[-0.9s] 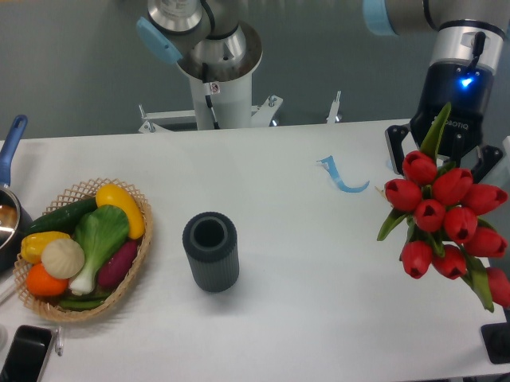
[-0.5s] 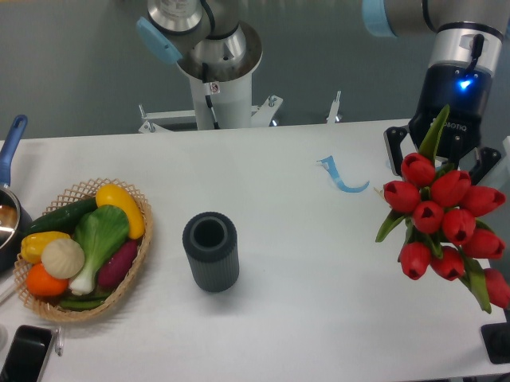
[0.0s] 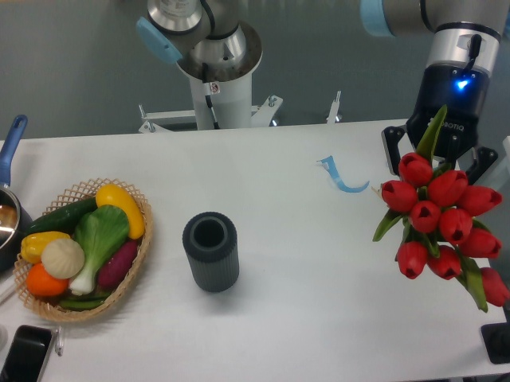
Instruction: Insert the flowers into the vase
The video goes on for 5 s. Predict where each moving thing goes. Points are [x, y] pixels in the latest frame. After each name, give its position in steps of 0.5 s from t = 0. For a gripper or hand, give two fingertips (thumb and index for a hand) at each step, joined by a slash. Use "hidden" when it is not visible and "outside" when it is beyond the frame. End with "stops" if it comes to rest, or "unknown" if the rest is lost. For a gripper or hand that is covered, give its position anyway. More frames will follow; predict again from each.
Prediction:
red tulip bouquet: [441, 220] [416, 234] [350, 234] [284, 194] [231, 155] [207, 159] [202, 167] [200, 183] [200, 197] [200, 209] [202, 216]
gripper: [431, 219]/[404, 212] [414, 228]/[388, 221] [358, 261]/[333, 250] [286, 206]/[265, 187] [231, 177]/[214, 160] [217, 190]/[201, 174] [209, 194]/[194, 177] [201, 203]/[188, 187] [207, 225]/[195, 210] [206, 229]/[194, 215] [213, 236]/[200, 222]

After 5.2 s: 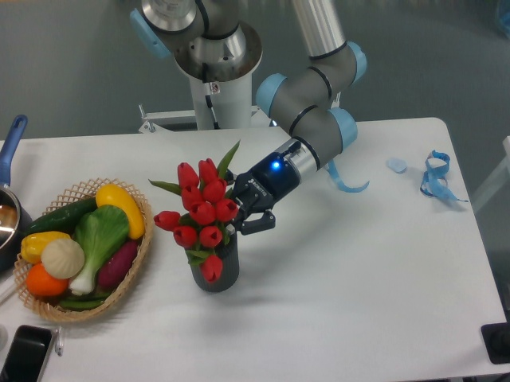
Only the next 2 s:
red tulip bouquet: [202, 219] [198, 222] [197, 222] [196, 223] [192, 227]
human hand: outside [182, 380]/[212, 372] [199, 314]/[251, 289] [201, 287]/[242, 267] [202, 299]/[242, 279]
gripper: [213, 237]/[200, 223] [230, 244]/[199, 210] [259, 237]/[225, 207] [328, 197]/[287, 179] [400, 161]/[348, 148]

